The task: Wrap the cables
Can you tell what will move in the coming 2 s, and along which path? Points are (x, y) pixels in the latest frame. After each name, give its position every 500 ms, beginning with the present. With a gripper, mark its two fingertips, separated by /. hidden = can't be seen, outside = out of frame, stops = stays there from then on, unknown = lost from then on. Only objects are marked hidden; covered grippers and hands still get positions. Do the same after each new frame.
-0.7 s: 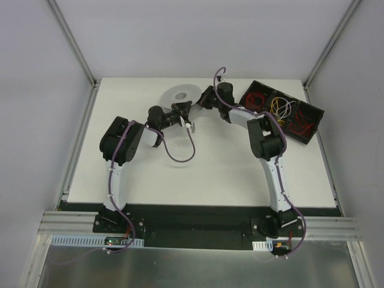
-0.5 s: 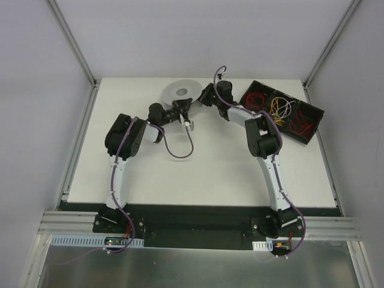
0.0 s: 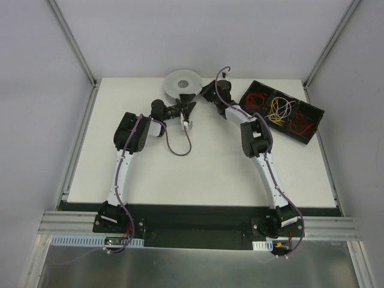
robot's left gripper: (195, 94)/(196, 102) (193, 105)/(193, 119) (191, 105)/(192, 119) (185, 116)/(186, 133) (164, 79)/(176, 99)
robot's right gripper: (199, 90)/(199, 90) (201, 87)/(202, 89) (203, 88)/(207, 91) (204, 95)/(212, 101) (210, 88)/(225, 89)

